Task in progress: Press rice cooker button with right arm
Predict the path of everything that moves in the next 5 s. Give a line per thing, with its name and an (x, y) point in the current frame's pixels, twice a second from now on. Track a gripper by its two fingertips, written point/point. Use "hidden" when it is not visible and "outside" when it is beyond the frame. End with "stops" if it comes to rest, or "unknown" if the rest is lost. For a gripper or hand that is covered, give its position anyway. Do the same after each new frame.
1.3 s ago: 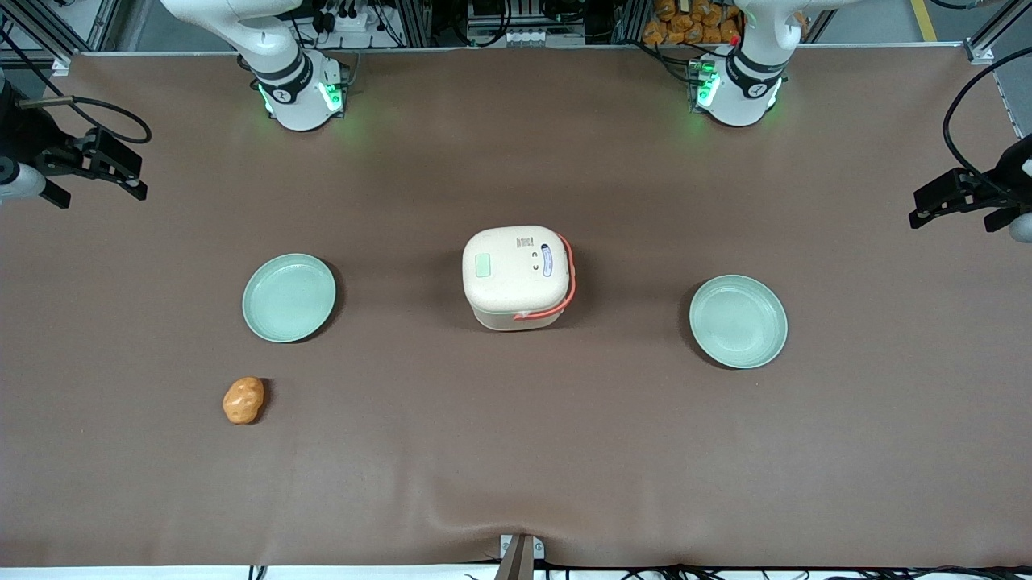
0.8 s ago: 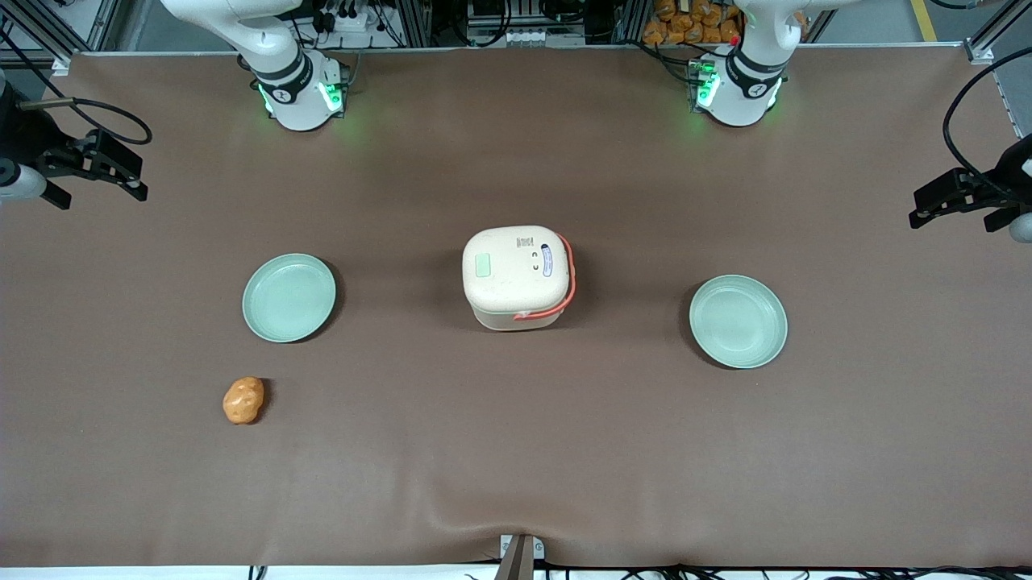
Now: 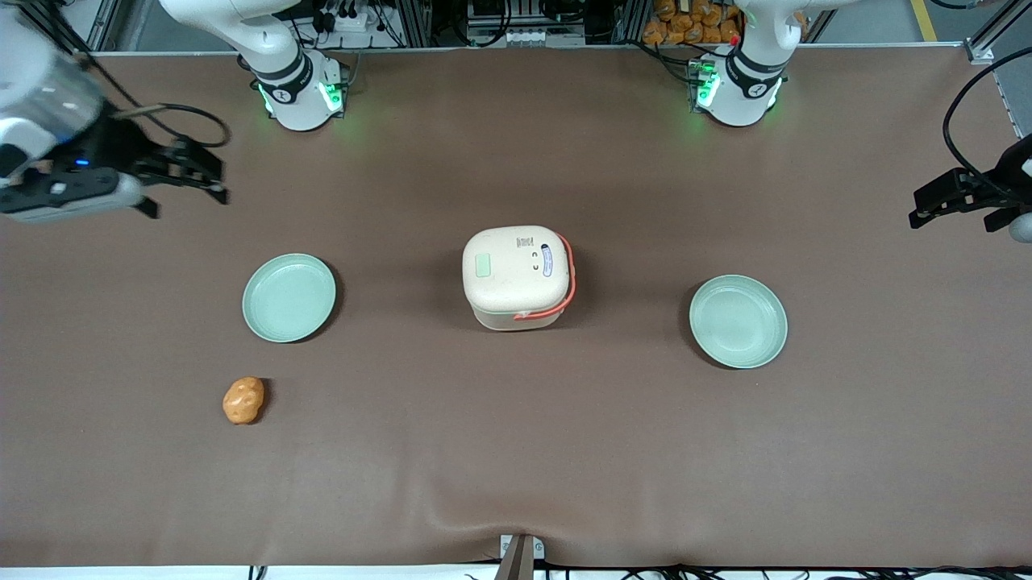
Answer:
gripper: (156, 212)/(220, 199) (318, 234)/(370, 231) (437, 270)/(442, 270) (458, 283)/(458, 283) (471, 276)/(472, 276) (477, 275)/(477, 275) (486, 268)/(486, 268) (486, 270)/(486, 270) (486, 270)/(486, 270) (469, 261)/(469, 261) (410, 246)/(414, 246)

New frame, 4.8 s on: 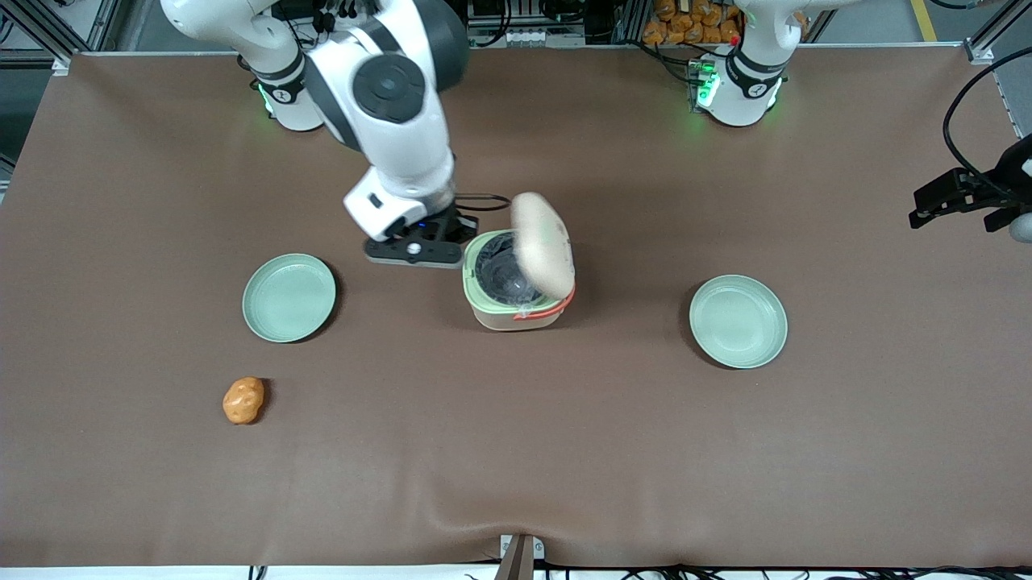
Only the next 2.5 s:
gripper: (441, 250)/(442, 250) (298, 228)/(321, 228) (134, 208)/(203, 202) (75, 179)/(141, 178) (84, 159)/(147, 158) (74, 161)/(137, 158)

